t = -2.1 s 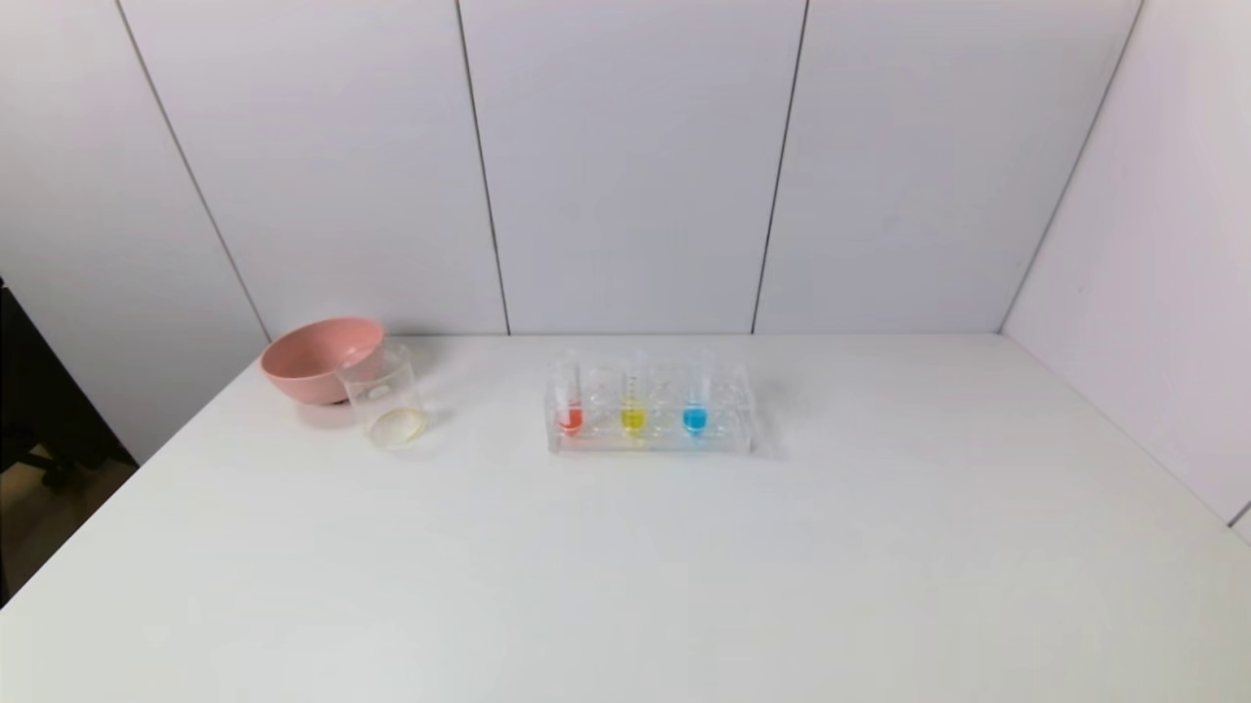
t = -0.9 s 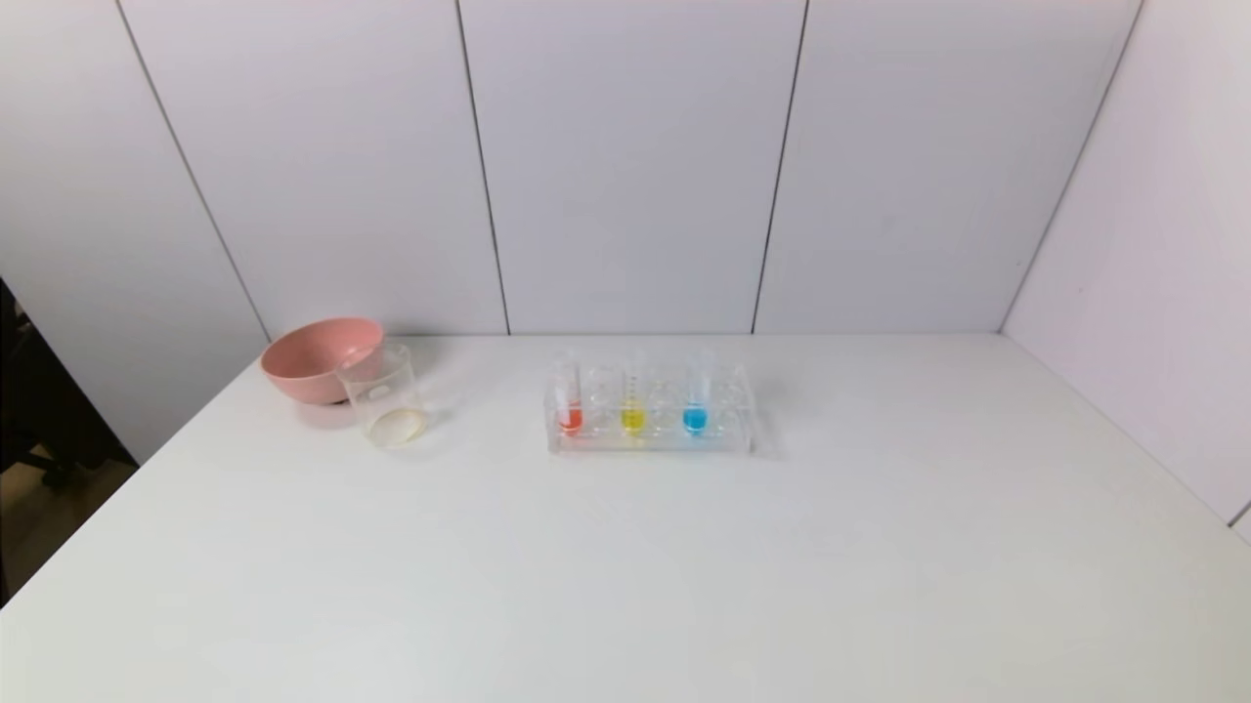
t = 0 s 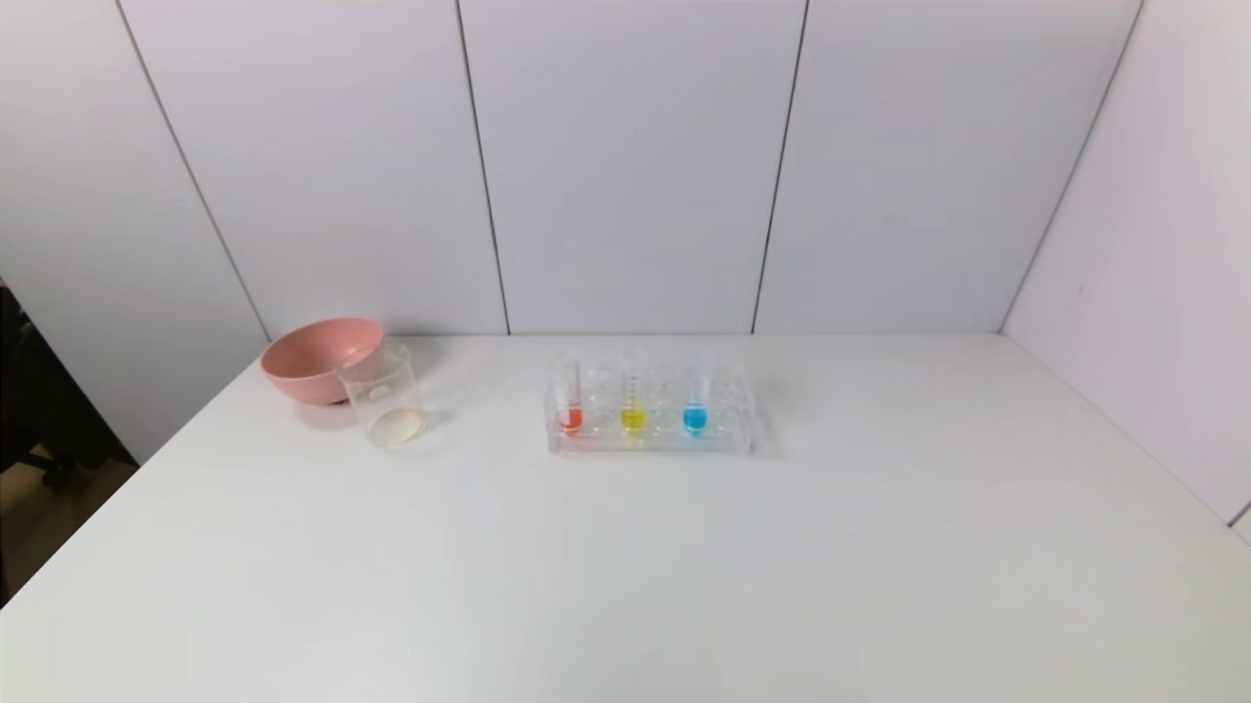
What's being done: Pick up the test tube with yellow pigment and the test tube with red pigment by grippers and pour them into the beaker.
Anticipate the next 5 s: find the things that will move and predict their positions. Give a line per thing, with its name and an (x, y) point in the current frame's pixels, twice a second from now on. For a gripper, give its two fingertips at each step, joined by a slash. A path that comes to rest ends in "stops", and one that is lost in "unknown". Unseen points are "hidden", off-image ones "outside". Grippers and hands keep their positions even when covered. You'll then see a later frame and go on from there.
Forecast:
test tube with red pigment: (569, 396) (569, 396) (569, 396) (569, 396) (569, 396) (569, 396) (569, 396) hidden (575, 355) (515, 346) (390, 370)
robot's left gripper: outside (144, 491)/(224, 544) (348, 461)/(428, 493) (475, 388)/(564, 401) (503, 368)/(588, 370) (511, 375)/(594, 376) (532, 379)/(589, 380) (563, 379)/(581, 380) (567, 336)/(586, 337) (543, 313)/(564, 315) (425, 330)/(446, 332)

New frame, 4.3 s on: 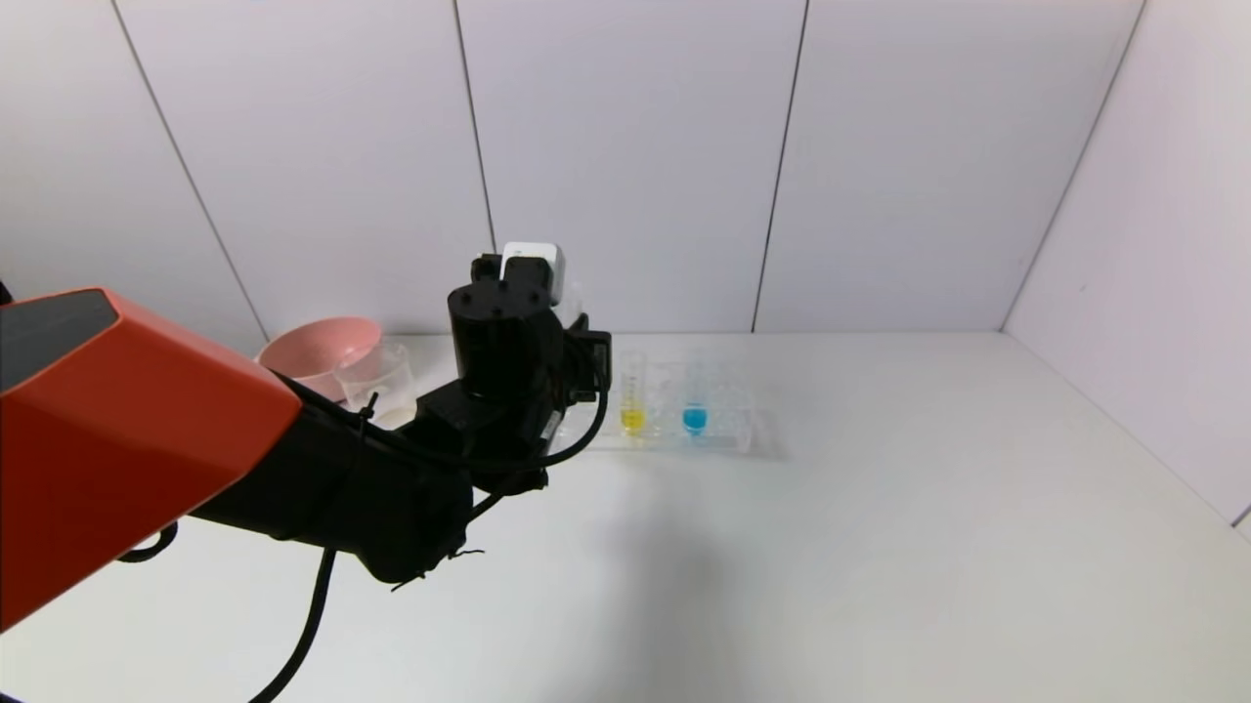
test tube with red pigment: (573, 334) (448, 359) (323, 384) (247, 395) (267, 378) (288, 361) stops
robot's left gripper: (558, 319)/(578, 320) (500, 316)/(522, 319) (308, 349)/(330, 352) (223, 375)/(242, 382) (258, 340)/(273, 348) (289, 338)/(301, 346) (280, 330)/(291, 340) (277, 341)/(285, 355) (302, 329)/(309, 345) (297, 329)/(303, 345) (305, 335)/(311, 352)

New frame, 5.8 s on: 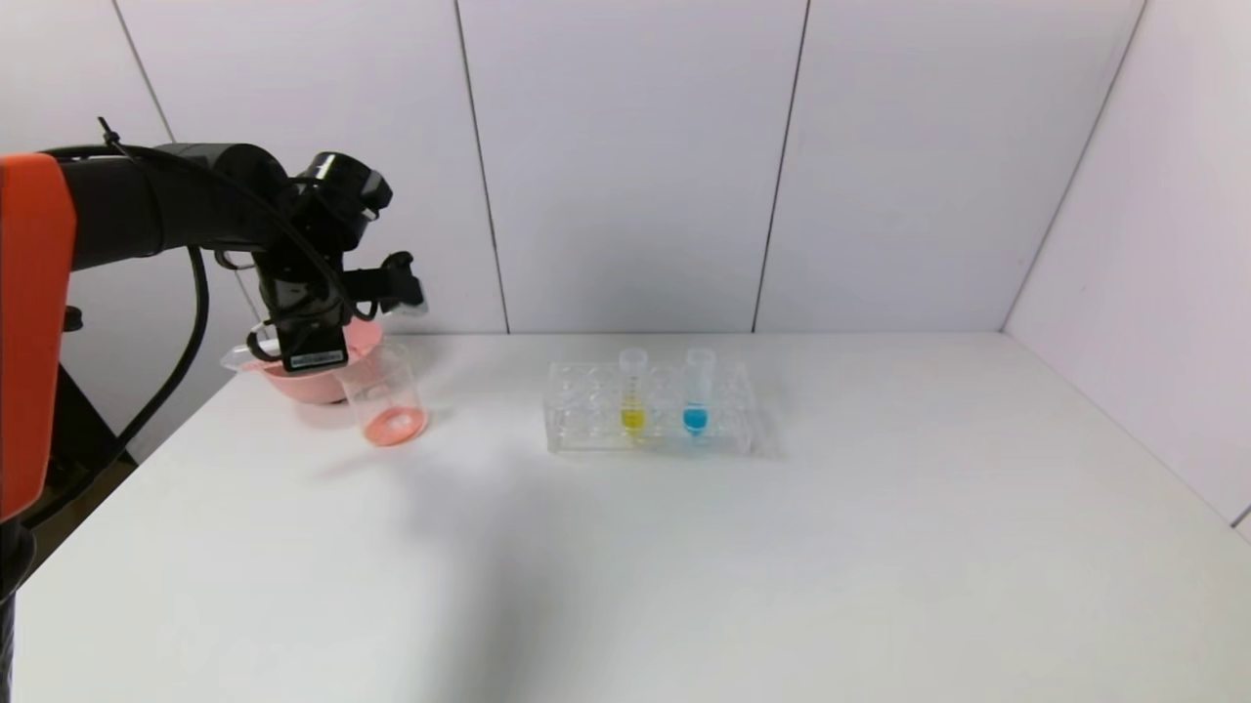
test tube with red pigment: (293, 351) (293, 344) (297, 340) (310, 322) (298, 322) (263, 326) (269, 316) (305, 326) (314, 337) (319, 347) (324, 357)
robot's left gripper: (306, 332)/(310, 349) (303, 329)/(306, 347) (308, 317)/(315, 334) (315, 285)/(332, 294) (285, 290)/(307, 290) (246, 312)/(269, 309) (258, 295)/(279, 291) (294, 307)/(312, 304) (292, 313)/(324, 307) (259, 307)/(340, 293) (249, 301)/(339, 292)

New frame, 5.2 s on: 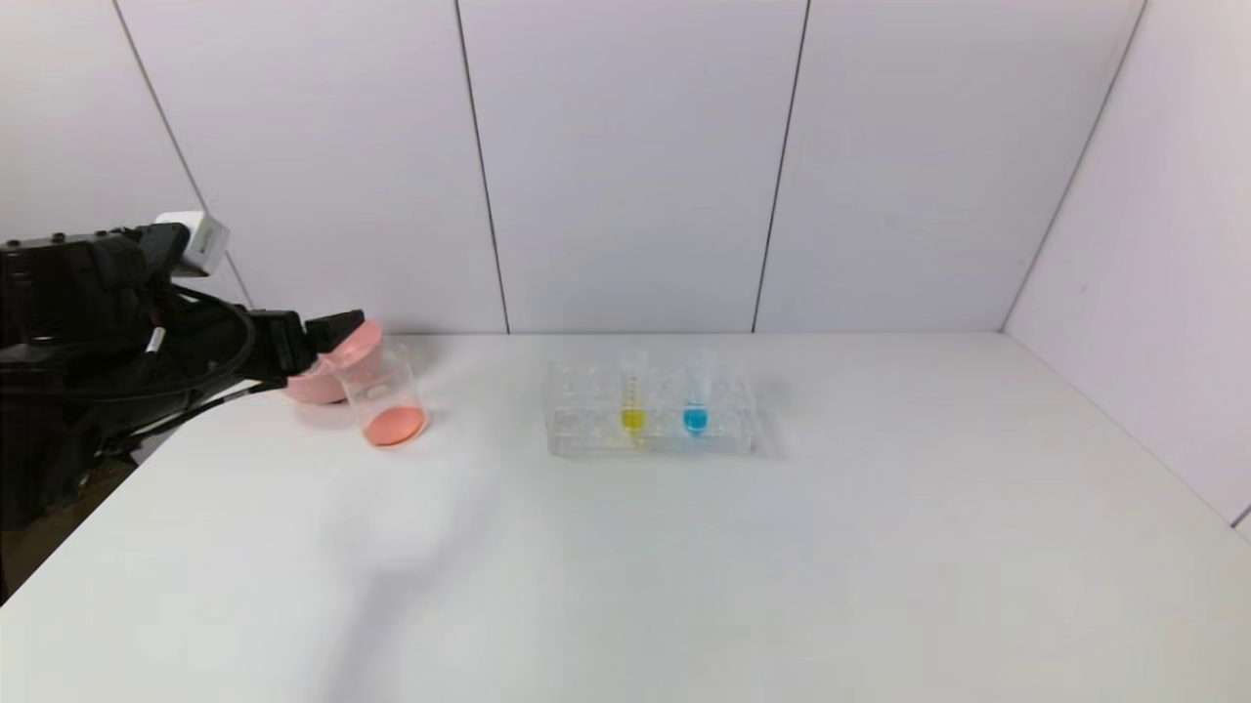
robot's left gripper: (258, 312)/(346, 309) (365, 407)/(440, 447) (484, 410)/(576, 439) (557, 392)/(650, 406) (596, 374)/(681, 381) (596, 361)/(676, 366) (590, 357)/(668, 360) (607, 357)/(652, 359) (619, 356)/(641, 357) (617, 313)/(640, 314) (615, 294)/(639, 295)

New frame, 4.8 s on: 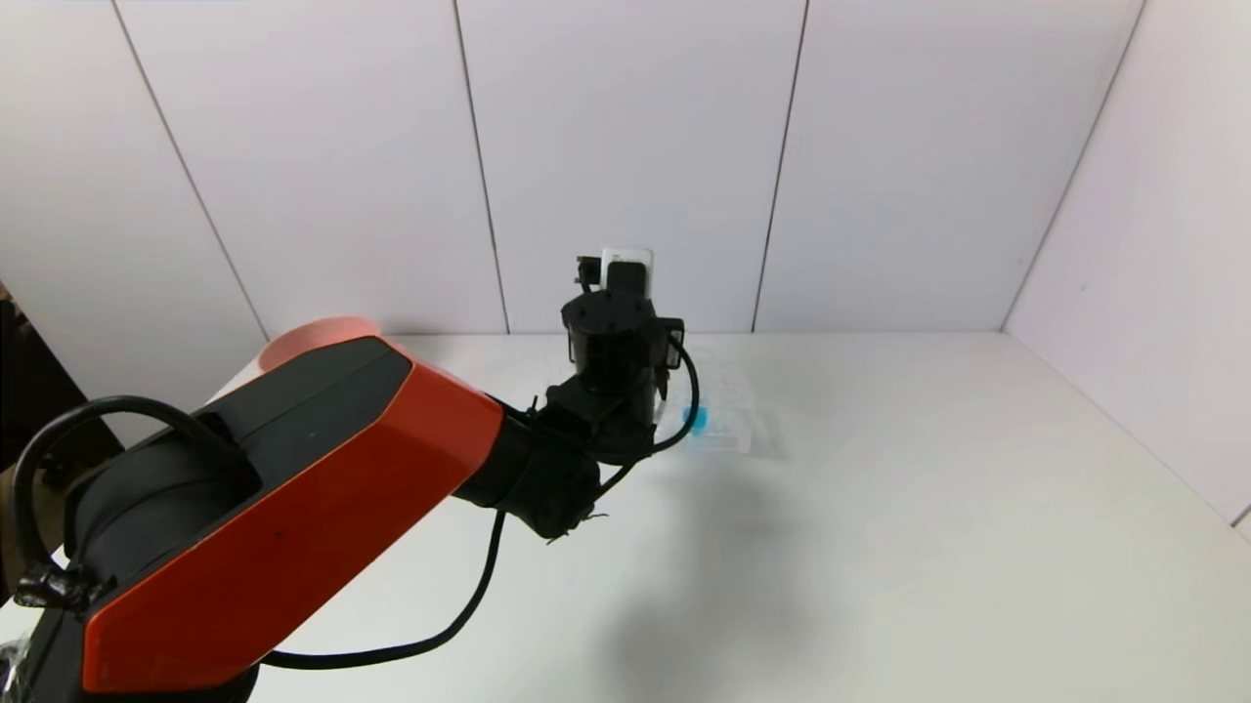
test tube with yellow pigment: hidden hidden (451, 363) (351, 382) (272, 389) (268, 374) (251, 369) (270, 356) (271, 349) (266, 346) (278, 351)
robot's left gripper: (617, 297)/(641, 298) (609, 293)/(634, 295) (531, 313)/(555, 319) (344, 337)/(366, 343) (295, 351)/(315, 359) (304, 343)/(320, 354) (284, 347)/(299, 360) (303, 332)/(317, 347) (302, 328)/(314, 345) (298, 330)/(306, 348) (312, 338)/(318, 357)

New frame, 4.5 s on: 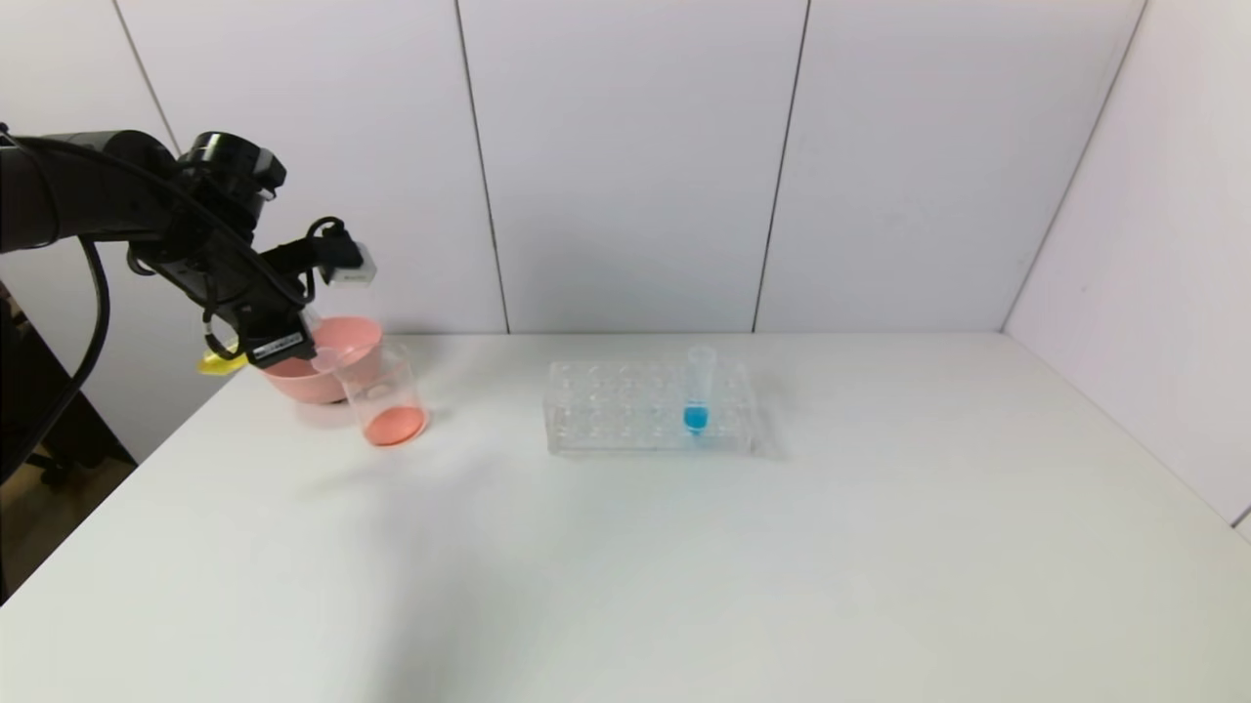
test tube with yellow pigment: (266, 346) (279, 351) (284, 349) (289, 346) (293, 344) (277, 341) (258, 336) (265, 327) (279, 318) (292, 313) (296, 316)
robot's left gripper: (299, 330)/(307, 349) (312, 338)/(318, 358) (306, 342)/(310, 364) (311, 339)/(314, 360) (307, 335)/(310, 356) (296, 331)/(297, 353) (283, 324)/(289, 346) (301, 301)/(323, 310) (267, 285)/(294, 285) (256, 280)/(281, 277) (261, 299)/(285, 295)

